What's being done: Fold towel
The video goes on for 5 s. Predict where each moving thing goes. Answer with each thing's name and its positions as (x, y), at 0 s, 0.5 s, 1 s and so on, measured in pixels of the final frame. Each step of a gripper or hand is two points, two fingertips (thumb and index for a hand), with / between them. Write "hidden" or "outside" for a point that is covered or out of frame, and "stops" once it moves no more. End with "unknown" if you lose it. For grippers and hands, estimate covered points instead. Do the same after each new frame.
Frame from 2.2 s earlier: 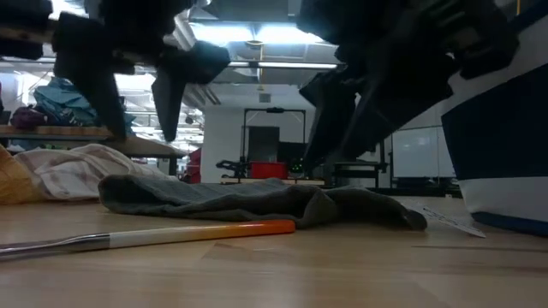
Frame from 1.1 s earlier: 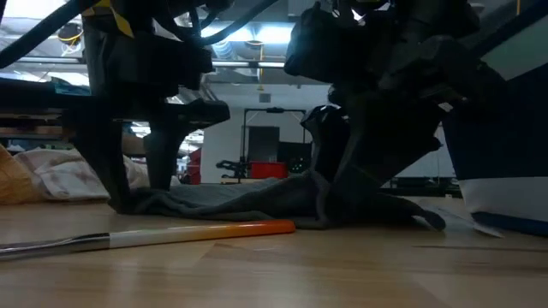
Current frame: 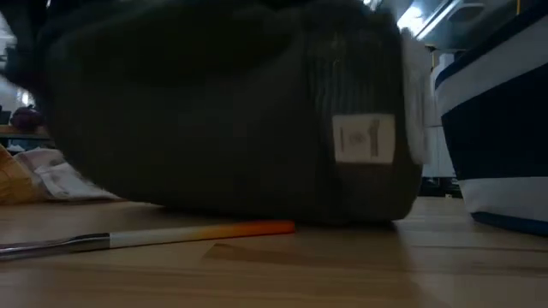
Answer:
grey towel: (233, 107) (267, 126) (281, 150) (266, 181) (259, 194) (259, 194) (259, 194) (259, 194) (257, 196) (254, 197) (211, 137)
robot's left gripper: (47, 62)/(46, 61) (190, 48)/(190, 47) (224, 91)/(224, 91) (227, 129)/(226, 130) (229, 165)/(226, 170) (179, 155)/(172, 154) (170, 148)/(141, 146) (187, 160)/(153, 164) (176, 198)/(144, 209) (150, 206)/(148, 206) (40, 154)/(39, 154)
robot's right gripper: (264, 8)/(264, 10) (313, 52)/(313, 52) (336, 79)/(336, 79) (338, 112)/(336, 110) (340, 148)/(337, 142) (313, 120)/(314, 136) (322, 117)/(317, 130) (343, 205)/(333, 201) (334, 233)/(327, 221) (327, 228)/(326, 227) (306, 162)/(306, 162)

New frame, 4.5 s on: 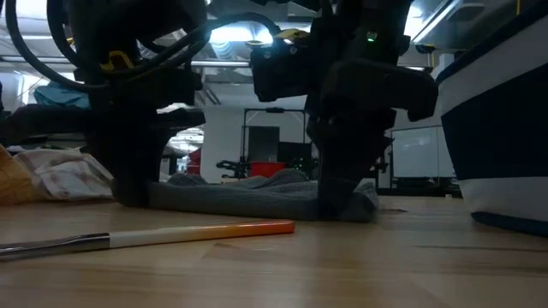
grey towel: (254, 197) (211, 137) (179, 95) (195, 120) (205, 151) (208, 174) (205, 180) (202, 186) stops
robot's left gripper: (150, 206)/(148, 206) (40, 154)/(39, 154) outside (102, 28)/(101, 27) (139, 117)/(139, 117) (161, 158)/(159, 159) (158, 168)/(150, 176) (179, 147)/(179, 157) (181, 151)/(184, 158) (177, 156)/(182, 162) (177, 156)/(182, 161)
robot's right gripper: (327, 228)/(326, 227) (306, 162)/(306, 162) outside (294, 19)/(294, 19) (311, 111)/(311, 111) (303, 151)/(304, 150) (301, 159)/(304, 151) (273, 156)/(280, 151) (239, 144)/(252, 144) (227, 139)/(241, 142) (228, 139)/(242, 142)

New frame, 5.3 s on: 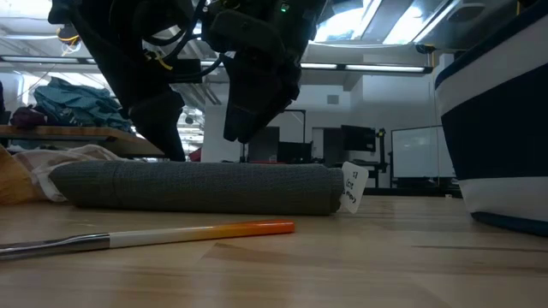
grey towel: (201, 187) (201, 187) (201, 187) (201, 187) (205, 188) (226, 189) (277, 187) (306, 188) (370, 190) (375, 189) (376, 189)
robot's left gripper: (177, 156)/(182, 161) (177, 156)/(182, 161) (174, 159)/(178, 161) (124, 115)/(116, 107) (121, 103)/(110, 95) (127, 104)/(118, 97) (130, 104)/(121, 98) (131, 104)/(122, 98) (131, 104)/(122, 98) (133, 103)/(125, 98) (137, 103)/(131, 99)
robot's right gripper: (228, 139)/(242, 142) (228, 139)/(242, 142) (225, 138)/(242, 143) (209, 131)/(224, 140) (203, 188)/(217, 198) (232, 210)/(243, 211) (279, 209)/(289, 208) (300, 208)/(310, 206) (359, 197)/(360, 193) (365, 195)/(365, 189) (343, 145)/(347, 144)

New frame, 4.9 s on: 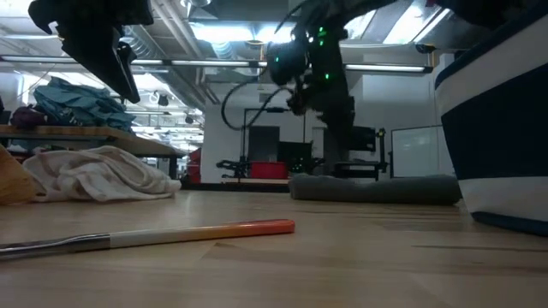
grey towel: (376, 189) (376, 189) (376, 189) (376, 189) (376, 189) (376, 189) (376, 189) (376, 189) (376, 189) (387, 190) (392, 189)
robot's left gripper: (137, 102)/(131, 99) (138, 102)/(130, 99) (137, 102)/(131, 99) (138, 102)/(131, 99) (140, 102)/(134, 99) (144, 105)/(140, 103) (144, 105)/(141, 103) (149, 103)/(145, 100) stops
robot's right gripper: (344, 154)/(347, 152) (345, 96)/(349, 101) (354, 21)/(359, 32) (378, 15)/(384, 24) (362, 83)/(371, 96) (341, 148)/(355, 161) (322, 145)/(335, 158) (333, 156)/(337, 159) (388, 186)/(390, 186) (431, 186)/(431, 186) (411, 182)/(412, 182)

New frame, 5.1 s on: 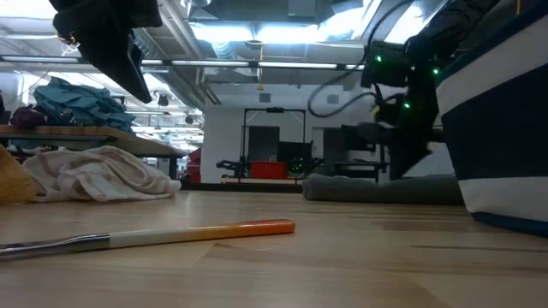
grey towel: (390, 189) (390, 189) (414, 190) (424, 190) (418, 190) stops
white checked towel: (97, 175) (97, 175) (97, 175) (97, 175) (97, 175) (97, 175) (97, 175) (97, 175) (100, 174) (124, 163) (165, 143)
human hand: outside outside outside outside (65, 163)/(56, 173) (144, 166)/(137, 175) (223, 169)/(217, 176) (302, 173)/(297, 178) (371, 177)/(366, 182) (417, 179)/(413, 184) outside
robot's left gripper: (150, 103)/(145, 100) (147, 104)/(141, 103) (147, 104)/(141, 103) (147, 104)/(142, 102) (147, 104)/(143, 102) (101, 120)/(100, 121) (96, 150)/(96, 152) (99, 153)/(99, 155) (103, 152)/(103, 153) (149, 124)/(149, 124) (193, 57)/(193, 57)
robot's right gripper: (394, 181)/(395, 181) (376, 192)/(376, 192) (399, 201)/(400, 201) (410, 199)/(411, 199) (373, 177)/(374, 176) (351, 165)/(351, 165) (347, 167)/(347, 167) (338, 163)/(338, 163) (338, 163)/(338, 163) (338, 163)/(338, 163) (329, 159)/(330, 159)

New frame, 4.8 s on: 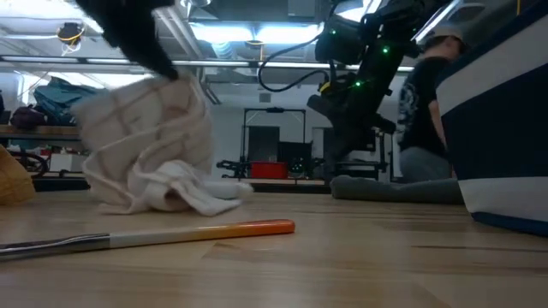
white checked towel: (152, 150) (185, 132) (199, 124) (214, 122) (233, 117) (230, 117) (228, 117) stops
robot's left gripper: (177, 80)/(177, 80) (213, 21)/(213, 21) (216, 28)/(216, 28) outside (238, 7)/(238, 7) (239, 11)/(239, 11) (236, 18)/(236, 18) (238, 15)/(238, 15) (240, 8)/(240, 8) stops
robot's right gripper: (334, 162)/(335, 162) (324, 156)/(324, 157) (289, 131)/(290, 131) (287, 128)/(288, 128) (262, 99)/(262, 100) (262, 85)/(262, 86) (256, 78)/(262, 98) (258, 137)/(271, 151) (219, 146)/(231, 167) (215, 141)/(228, 161) (223, 153)/(238, 172)

